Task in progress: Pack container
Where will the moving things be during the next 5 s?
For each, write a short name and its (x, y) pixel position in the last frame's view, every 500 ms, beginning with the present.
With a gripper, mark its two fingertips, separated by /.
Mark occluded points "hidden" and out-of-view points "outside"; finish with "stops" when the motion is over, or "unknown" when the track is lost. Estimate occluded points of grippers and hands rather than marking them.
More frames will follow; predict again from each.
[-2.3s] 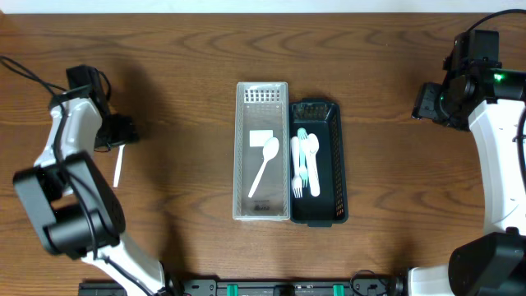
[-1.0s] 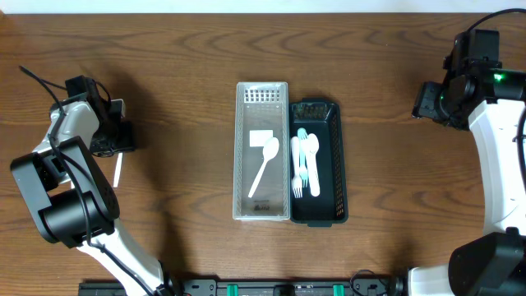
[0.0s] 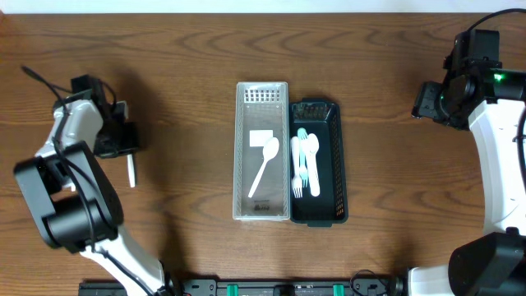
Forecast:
white plastic spoon: (129, 153) (197, 122) (257, 156) (262, 159) stops
robot's left gripper: (130, 150)/(131, 150) (210, 113)/(211, 113) (265, 149)/(266, 149) (254, 147)/(278, 153) (110, 130)/(154, 117) (66, 190)/(94, 158) (83, 194)/(110, 167) (92, 192)/(119, 167) (95, 193)/(120, 170) (101, 189)/(116, 177) (106, 185)/(112, 181)

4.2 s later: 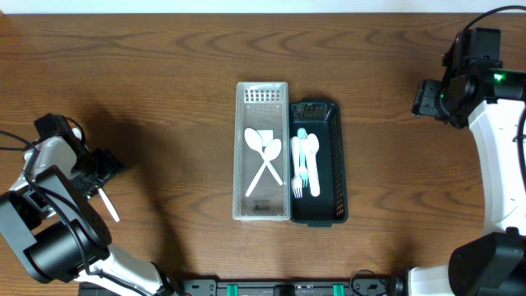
white plastic spoon: (101, 192) (105, 189) (109, 186) (154, 176) (221, 163) (261, 160) (263, 170) stops
robot's left gripper: (96, 191)/(118, 172) (103, 188)/(114, 178) (108, 184)/(110, 182) (124, 171)/(124, 170) (228, 127)/(229, 127) (261, 154)/(266, 155) (200, 109)/(243, 118) (45, 123)/(90, 107) (57, 151)/(94, 136) (59, 157)/(95, 143) (69, 155)/(92, 147)

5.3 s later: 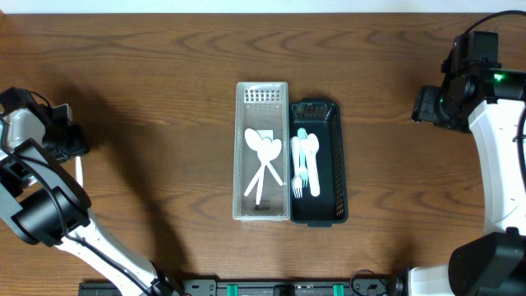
white plastic spoon: (78, 157) (84, 150) (121, 129) (233, 116) (257, 143) (262, 149) stops
robot's left gripper: (76, 153)/(86, 150) (81, 152)/(82, 152) (110, 107)/(110, 107) (251, 112)/(252, 112) (261, 138)/(268, 140) (231, 95)/(270, 110) (123, 54)/(167, 52) (104, 89)/(150, 81) (117, 155)/(165, 149) (114, 165)/(163, 159) (114, 165)/(163, 159)
robot's right gripper: (418, 112)/(448, 119) (418, 111)/(448, 119) (419, 105)/(449, 113) (419, 103)/(449, 111) (413, 116)/(443, 123) (410, 83)/(442, 89) (369, 55)/(410, 49) (385, 73)/(431, 69) (387, 150)/(434, 147) (381, 182)/(427, 177) (378, 198)/(422, 193)

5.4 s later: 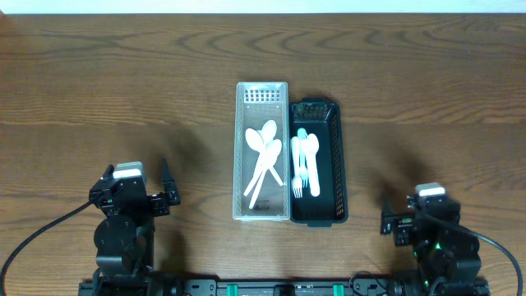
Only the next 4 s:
robot's left gripper: (114, 165)/(163, 159) (114, 165)/(163, 159) (114, 165)/(163, 159) (114, 166)/(163, 160) (140, 176)/(184, 176) (154, 163)/(197, 171) stops
robot's right gripper: (384, 195)/(431, 190) (380, 166)/(427, 162) stops

